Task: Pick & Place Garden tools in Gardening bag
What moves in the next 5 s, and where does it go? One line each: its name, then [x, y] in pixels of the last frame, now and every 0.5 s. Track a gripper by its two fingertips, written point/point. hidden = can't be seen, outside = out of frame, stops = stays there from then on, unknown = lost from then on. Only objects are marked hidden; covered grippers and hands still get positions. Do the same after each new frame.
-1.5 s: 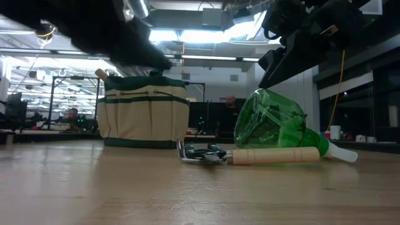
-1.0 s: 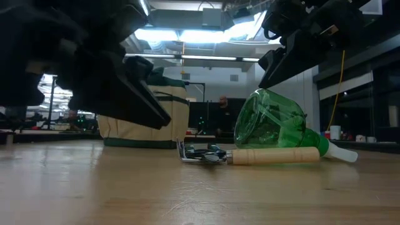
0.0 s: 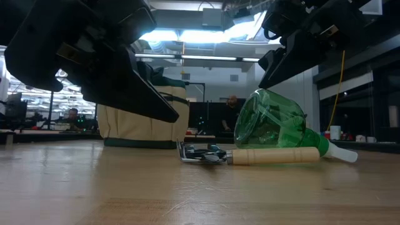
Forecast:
wooden-handled hand rake: [249, 155] [249, 155] [249, 155] [249, 155] [251, 149] [246, 109] [224, 36] [185, 39] [174, 30] [160, 14] [155, 21]
green-handled pruning shears: [204, 154] [204, 154] [204, 154] [204, 154] [206, 147] [205, 129] [198, 109] [189, 162] stops
robot's left gripper: [176, 119]/[174, 119] [179, 152]/[176, 155] [185, 146]/[182, 150] [186, 146]/[185, 148] [190, 135]/[190, 135] [193, 55]/[193, 54] outside outside outside outside outside

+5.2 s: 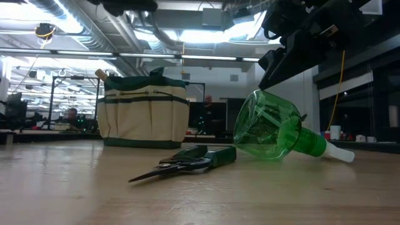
wooden-handled hand rake: [156, 26] [150, 27] [144, 28] [132, 54] [132, 68] [133, 71] [148, 110] [170, 146] stops
robot's left gripper: [156, 6]/[156, 6] [153, 10]/[153, 10] [140, 15]/[140, 15] [137, 47]/[137, 47] [125, 46]/[125, 46] [132, 51]/[132, 51] [143, 51]/[140, 47] [134, 47]/[127, 39] [118, 105]/[109, 105] [143, 119]/[137, 123] [143, 123]/[142, 123]

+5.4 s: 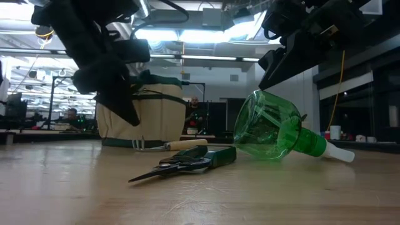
wooden-handled hand rake: [170, 146] [170, 146] [170, 146] [170, 146] [170, 146] [170, 146] [174, 146] [174, 146] [179, 123] [180, 70] [163, 44]
robot's left gripper: [137, 123]/[137, 124] [145, 113]/[145, 114] [126, 85]/[125, 86] [128, 124]/[129, 128] [137, 134]/[140, 144] [143, 133]/[147, 143] [148, 141]/[152, 149] [153, 144]/[153, 145] [154, 125]/[154, 125] [156, 56]/[156, 56] [138, 31]/[138, 31]

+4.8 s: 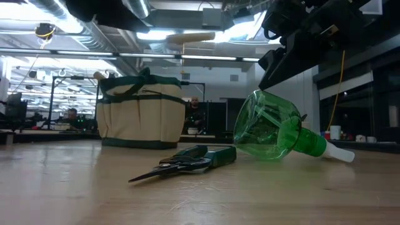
wooden-handled hand rake: [175, 38] [144, 54] [135, 63] [126, 71] hidden hidden hidden hidden hidden hidden hidden
robot's left gripper: [148, 31]/[148, 31] [121, 42]/[121, 42] [103, 53]/[103, 53] [106, 61]/[105, 61] [107, 63]/[106, 64] [115, 55]/[113, 57] [121, 50]/[120, 51] [110, 59]/[108, 58] [107, 46]/[100, 45] [158, 20]/[151, 12] [213, 79]/[216, 74]

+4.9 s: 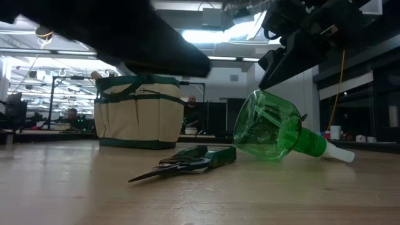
green-handled pruning shears: [189, 162] [189, 162] [189, 162] [188, 158] [185, 155] [179, 157] [173, 159] [165, 151] [151, 101] [140, 61] [138, 54]
robot's left gripper: [207, 71]/[206, 66] [200, 127]/[205, 130] [191, 140]/[199, 145] [185, 150]/[192, 156] [181, 157]/[187, 162] [177, 166]/[179, 170] [179, 165]/[179, 166] [178, 162]/[178, 164] [170, 113]/[170, 113] [152, 63]/[152, 63] [147, 38]/[147, 38]

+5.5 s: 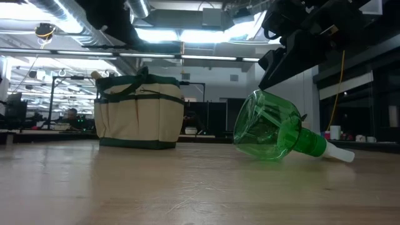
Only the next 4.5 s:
green-handled pruning shears: [136, 47] [133, 59] [131, 70] hidden hidden hidden hidden hidden hidden hidden
robot's left gripper: [144, 49]/[144, 49] [146, 53]/[146, 54] [136, 67]/[136, 69] [130, 78]/[129, 79] [139, 81]/[137, 83] [145, 86]/[142, 91] [146, 81]/[142, 88] [142, 56]/[139, 61] outside outside

